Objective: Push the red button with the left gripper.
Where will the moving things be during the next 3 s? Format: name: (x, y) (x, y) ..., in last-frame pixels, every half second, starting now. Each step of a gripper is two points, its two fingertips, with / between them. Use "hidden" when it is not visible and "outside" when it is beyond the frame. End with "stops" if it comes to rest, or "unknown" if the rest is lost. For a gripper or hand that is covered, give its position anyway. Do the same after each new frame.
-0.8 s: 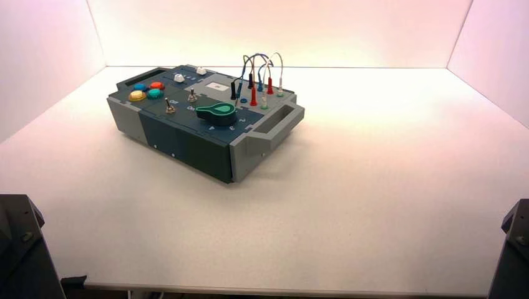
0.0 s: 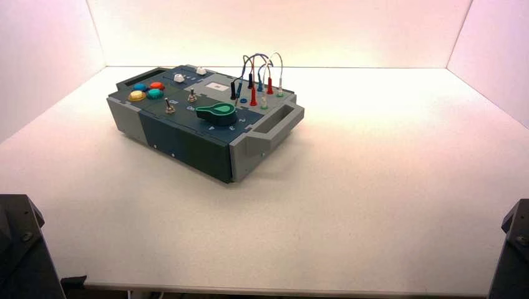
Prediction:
robot's left gripper: outside outside (131, 33)/(131, 33) (151, 66)/(151, 66) (152, 71)/(152, 71) (152, 78)/(152, 78) (150, 81)/(150, 81)

